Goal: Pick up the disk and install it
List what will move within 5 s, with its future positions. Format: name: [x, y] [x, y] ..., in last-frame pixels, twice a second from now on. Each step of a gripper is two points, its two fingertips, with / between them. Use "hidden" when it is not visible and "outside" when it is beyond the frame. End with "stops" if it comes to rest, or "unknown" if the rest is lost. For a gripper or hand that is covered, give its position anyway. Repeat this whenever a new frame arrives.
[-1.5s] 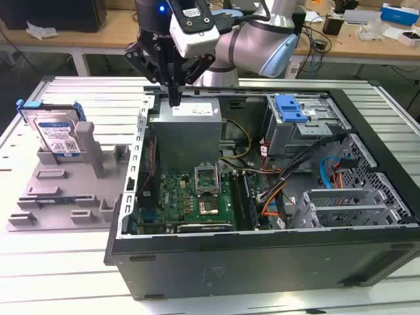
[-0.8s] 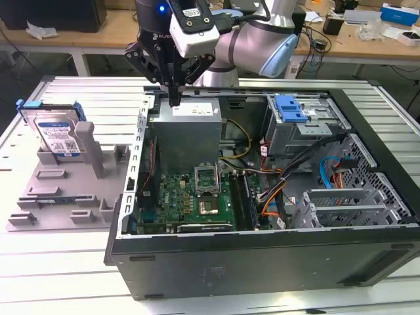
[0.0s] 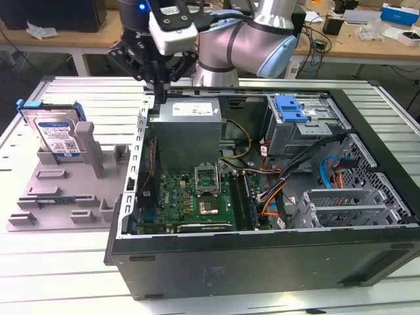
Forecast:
gripper: [159, 100]/[159, 100] [135, 96]/[135, 96] [119, 92]/[119, 92] [104, 89]/[103, 89] [92, 87]/[91, 87] [73, 85]/[73, 85] [61, 84]/[61, 84] stops

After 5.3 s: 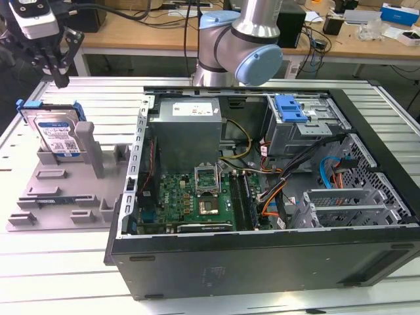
gripper: [61, 85]/[61, 85] [61, 85]/[60, 85] [60, 85]/[60, 85] [56, 84]/[56, 84] [56, 85]/[55, 85] [55, 85]/[55, 85] [60, 85]/[49, 87] [64, 83]/[43, 89] [66, 83]/[46, 90] [68, 83]/[48, 91] [69, 83]/[51, 92]

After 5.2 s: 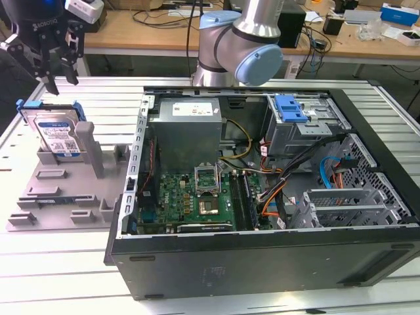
gripper: [70, 83]/[52, 92] [69, 83]/[53, 93] [69, 83]/[54, 93] [68, 83]/[56, 94] [67, 83]/[58, 94] [67, 83]/[58, 94] [67, 83]/[59, 94] [68, 80]/[61, 91] [62, 82]/[54, 93] [52, 84]/[45, 95] [38, 86]/[30, 97]

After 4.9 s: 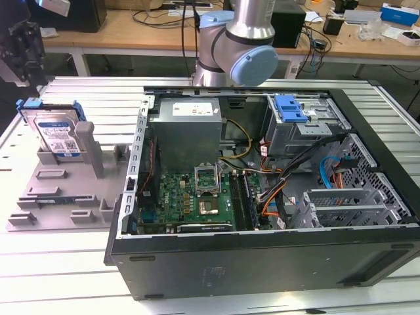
gripper: [40, 85]/[31, 96] [37, 89]/[30, 100] [38, 92]/[30, 104] [37, 96]/[30, 107] [36, 97]/[29, 109] [36, 99]/[29, 110] [37, 100]/[30, 112] [38, 102]/[31, 114] [39, 104]/[32, 116] [40, 106]/[33, 118] [40, 108]/[34, 119]

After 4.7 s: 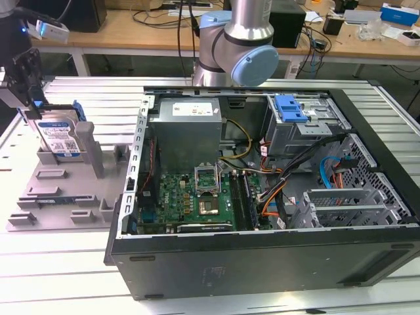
gripper: [40, 107]/[33, 119] [40, 108]/[34, 120] [41, 109]/[34, 121] [41, 110]/[35, 122] [41, 111]/[35, 122] [42, 111]/[35, 123] [42, 112]/[36, 124] [42, 113]/[36, 125] stops

